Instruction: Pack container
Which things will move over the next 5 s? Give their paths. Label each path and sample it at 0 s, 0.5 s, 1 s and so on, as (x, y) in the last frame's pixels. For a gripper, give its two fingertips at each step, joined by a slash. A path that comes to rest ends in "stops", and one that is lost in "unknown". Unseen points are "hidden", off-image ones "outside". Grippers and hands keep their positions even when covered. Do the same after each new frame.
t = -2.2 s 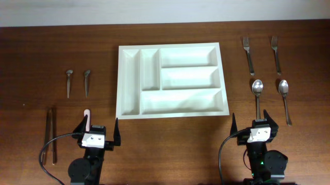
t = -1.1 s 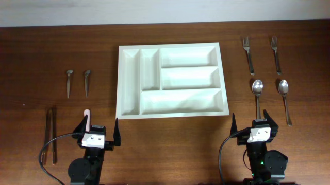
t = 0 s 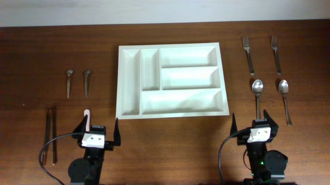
robot's right gripper: (234, 114)/(263, 111) (234, 114)/(263, 111) (234, 114)/(263, 111) (239, 110)/(268, 110) (265, 90)/(298, 95) (273, 66)/(303, 67) (260, 83)/(285, 83) (252, 95)/(274, 94) (252, 89)/(275, 90) (255, 91)/(280, 93) (247, 107)/(271, 107)

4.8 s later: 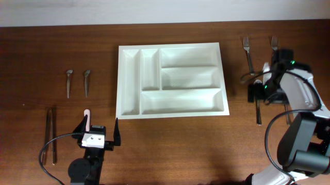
robot's right gripper: (251, 100)/(276, 102) (244, 104)/(268, 102) (249, 101)/(272, 100) (246, 104)/(268, 105) (246, 104)/(268, 104) (246, 104)/(268, 103) (246, 102)/(267, 101) (247, 101)/(265, 100) (252, 100)/(258, 100) (253, 100)/(254, 100) (252, 102)/(253, 102)

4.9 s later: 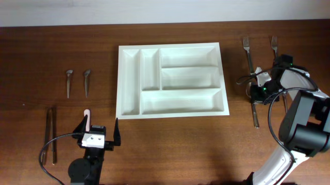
large metal spoon: (253, 104) (259, 78) (236, 62) (213, 46) (195, 54) (192, 57) (192, 61) (191, 64) stops
robot's right gripper: (252, 102)/(252, 102) (258, 74)/(258, 74) (226, 49)/(226, 49) (217, 41)/(217, 41) (196, 55)/(196, 55) (196, 55)/(196, 55) (194, 59)/(194, 63) (185, 29)/(194, 45) (218, 21)/(242, 25) (251, 46)/(276, 46) (266, 66)/(296, 65)

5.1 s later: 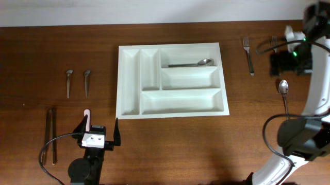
large metal spoon: (286, 101) (286, 101) (286, 101) (286, 101) (286, 101) (286, 101) (284, 102) (284, 100) (266, 57) (228, 42) (206, 45)
robot's right gripper: (272, 76)/(301, 75) (290, 96)/(315, 96) (281, 98)/(304, 98) (274, 102)/(296, 101) (274, 102)/(295, 102) (277, 102)/(291, 102) (283, 102)/(285, 102) (283, 99)/(283, 99) (268, 49)/(268, 49) (228, 38)/(228, 38) (202, 40)/(202, 40)

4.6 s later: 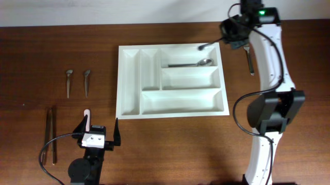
large metal spoon: (220, 40) (203, 46) (191, 52) (189, 58) stops
robot's right gripper: (221, 38)/(221, 38) (199, 42)/(199, 42) (195, 50)/(195, 50) (195, 52)/(195, 53) (194, 46)/(198, 57) (225, 30)/(246, 38) (249, 41)/(272, 40) (242, 50)/(262, 49) (238, 60)/(258, 59) (239, 61)/(259, 61) (240, 58)/(260, 58)

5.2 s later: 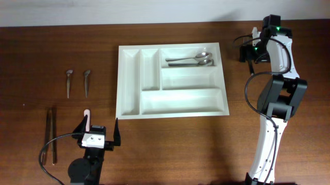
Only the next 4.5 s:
metal fork: (249, 55) (249, 55) (249, 55) (249, 55) (250, 53) (259, 35) (252, 39) (219, 44) (210, 50) (208, 55)
robot's right gripper: (240, 60)/(260, 60) (241, 58)/(257, 58) (245, 57)/(252, 57) (248, 56)/(250, 56) (250, 52)/(250, 52) (264, 24)/(264, 24) (248, 40)/(248, 40) (217, 43)/(217, 43) (202, 57)/(202, 57) (206, 59)/(206, 59)

